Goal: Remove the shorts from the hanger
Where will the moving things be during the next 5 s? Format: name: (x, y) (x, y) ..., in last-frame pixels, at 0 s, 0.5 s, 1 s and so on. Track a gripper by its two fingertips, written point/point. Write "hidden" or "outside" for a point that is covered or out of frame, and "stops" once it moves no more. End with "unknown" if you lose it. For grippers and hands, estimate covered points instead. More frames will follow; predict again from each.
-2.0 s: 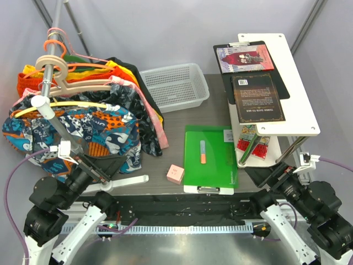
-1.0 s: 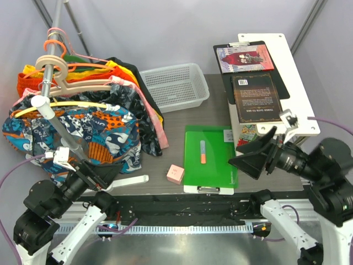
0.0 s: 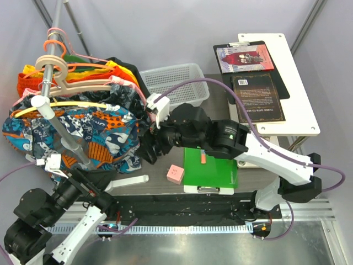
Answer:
blue and orange patterned shorts: (74, 139) (74, 139) (74, 141) (73, 141) (80, 137) (81, 133) (85, 137) (97, 147) (119, 150) (128, 148) (131, 145)
yellow hanger: (66, 109) (66, 109) (66, 110) (64, 110) (70, 105) (64, 98) (65, 103) (80, 119) (108, 121) (127, 116) (137, 111)
robot's left gripper: (105, 169)/(116, 170) (100, 175)/(109, 177) (89, 183)/(93, 185) (90, 183)/(95, 185) (90, 183)/(95, 184) (93, 181)/(100, 183) (103, 179)/(110, 185) (115, 177)/(121, 186) (130, 163)/(134, 172) (144, 133)/(148, 139) (125, 110)/(133, 112)
robot's right gripper: (136, 152)/(151, 134) (116, 131)/(134, 113) (110, 123)/(120, 110) (110, 125)/(117, 112) (112, 124)/(113, 122) (111, 120)/(112, 117) (101, 123)/(102, 121) (113, 132)/(114, 130) (146, 140)/(147, 139) (164, 146)/(165, 145) (169, 144)/(170, 143)

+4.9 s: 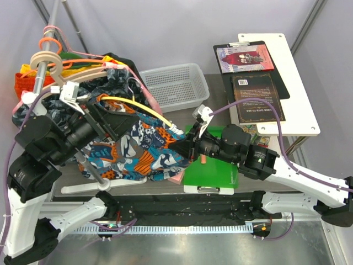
blue and orange patterned shorts: (131, 145) (131, 146) (130, 146) (127, 145) (125, 145) (125, 145) (129, 144) (135, 142) (141, 141) (151, 137) (160, 135)
yellow hanger: (137, 110) (136, 111) (135, 111) (129, 109) (121, 107) (115, 106) (115, 106) (109, 106) (107, 105) (118, 100) (129, 95)
robot's left gripper: (130, 113)/(139, 116) (122, 95)/(130, 98) (115, 85)/(121, 86) (114, 84)/(123, 85) (112, 88)/(121, 89) (112, 88)/(114, 88) (107, 91)/(107, 91) (101, 90)/(101, 90) (96, 91)/(96, 91) (97, 81)/(97, 81) (101, 75)/(101, 75)
robot's right gripper: (169, 144)/(171, 143) (167, 146)/(168, 144) (167, 147)/(168, 146) (160, 140)/(161, 138) (156, 142)/(157, 140) (153, 140)/(154, 138) (155, 146)/(165, 127) (177, 141)/(181, 135) (185, 128)/(185, 128) (208, 121)/(208, 121) (225, 121)/(225, 121)

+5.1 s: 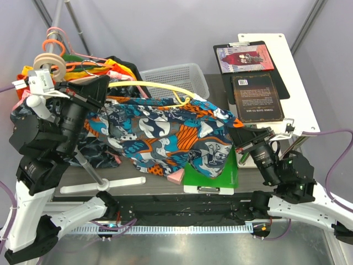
blue and orange patterned shorts: (163, 134) (168, 138) (150, 154) (177, 137) (154, 122) (143, 142) (143, 156) (144, 156) (146, 155) stops
yellow hanger: (131, 94) (127, 82) (111, 79) (128, 75) (107, 96) (104, 105) (121, 108) (123, 114) (123, 119) stops
robot's left gripper: (102, 74)/(102, 74) (82, 68)/(82, 68) (75, 65)/(75, 65) (85, 60)/(85, 60) (58, 85)/(58, 85) (55, 90)/(55, 90) (84, 89)/(84, 89) (86, 94)/(86, 94) (91, 99)/(91, 99) stops
robot's right gripper: (226, 121)/(226, 121) (234, 123)/(234, 123) (200, 114)/(200, 114) (166, 90)/(166, 90) (148, 68)/(148, 68) (113, 102)/(113, 102) (124, 131)/(124, 131) (147, 155)/(151, 151) (149, 172)/(159, 154) (150, 180)/(155, 160) (146, 180)/(150, 160)

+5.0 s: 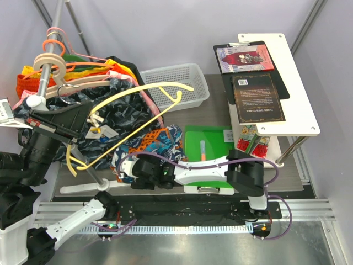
blue and orange patterned shorts: (147, 153) (148, 152) (148, 151) (152, 130) (164, 95) (169, 71) (173, 64) (173, 72) (172, 82) (172, 88) (173, 88)
yellow hanger: (122, 121) (121, 122) (121, 122) (121, 119) (120, 114) (121, 114) (124, 114) (126, 114) (128, 114) (131, 114) (138, 108)
robot's left gripper: (91, 101)/(91, 101) (90, 102)/(90, 102) (89, 102)/(89, 102) (92, 98)/(92, 98) (82, 94)/(82, 94) (81, 96)/(81, 96) (86, 94)/(86, 94) (86, 93)/(86, 93) (92, 94)/(92, 94) (93, 95)/(93, 95) (104, 85)/(104, 85)
robot's right gripper: (146, 180)/(150, 160) (148, 179)/(149, 168) (146, 163)/(146, 162) (148, 124)/(148, 124) (176, 91)/(176, 91) (178, 51)/(179, 51) (176, 45)/(177, 45) (172, 59)/(173, 59) (171, 76)/(172, 76) (162, 91)/(178, 89) (163, 78)/(183, 77)

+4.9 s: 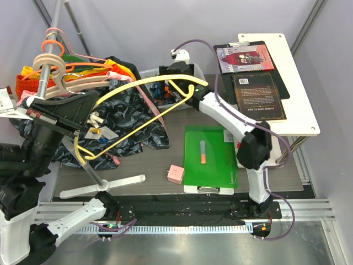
yellow hanger: (135, 113) (149, 95) (154, 81) (160, 87) (164, 90) (164, 93) (169, 101) (177, 110) (174, 100) (152, 83) (148, 68)
robot's left gripper: (97, 91)/(97, 91) (117, 71)/(117, 71) (114, 57)/(114, 57) (124, 65)/(124, 65) (131, 68)/(131, 68) (132, 77)/(138, 75) (110, 93)/(116, 99) (156, 88)/(161, 90) (164, 82)/(164, 82) (143, 67)/(144, 66) (132, 47)/(133, 47)
robot's right gripper: (162, 81)/(181, 80) (175, 95)/(193, 91) (180, 112)/(191, 102) (193, 91)/(201, 83) (178, 75)/(180, 74) (180, 74)/(180, 75) (194, 65)/(194, 65) (200, 71)/(199, 71) (189, 68)/(188, 69) (188, 97)/(202, 99) (162, 135)/(181, 113)

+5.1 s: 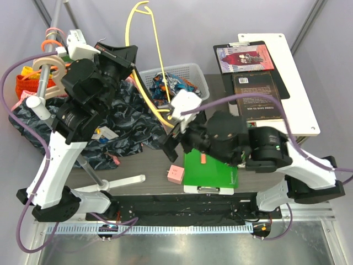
yellow hanger: (148, 66) (143, 63) (141, 67) (149, 68) (175, 57) (174, 65) (199, 102) (184, 149) (137, 156) (114, 138) (113, 131)
robot's left gripper: (132, 46)/(133, 46) (125, 48)/(125, 47) (123, 53)/(123, 52) (118, 60)/(126, 49) (113, 72)/(120, 65) (94, 103)/(98, 107) (103, 117)/(111, 125) (107, 134)/(115, 143) (106, 149)/(113, 161) (97, 166)/(101, 178) (100, 166)/(105, 175)
robot's right gripper: (155, 139)/(175, 115) (155, 120)/(167, 108) (161, 109)/(162, 108) (170, 107)/(172, 106) (195, 93)/(197, 91) (197, 95)/(199, 94) (223, 127)/(225, 125) (216, 163)/(217, 161) (171, 164)/(172, 162) (150, 145)/(151, 142) (147, 135)/(147, 133)

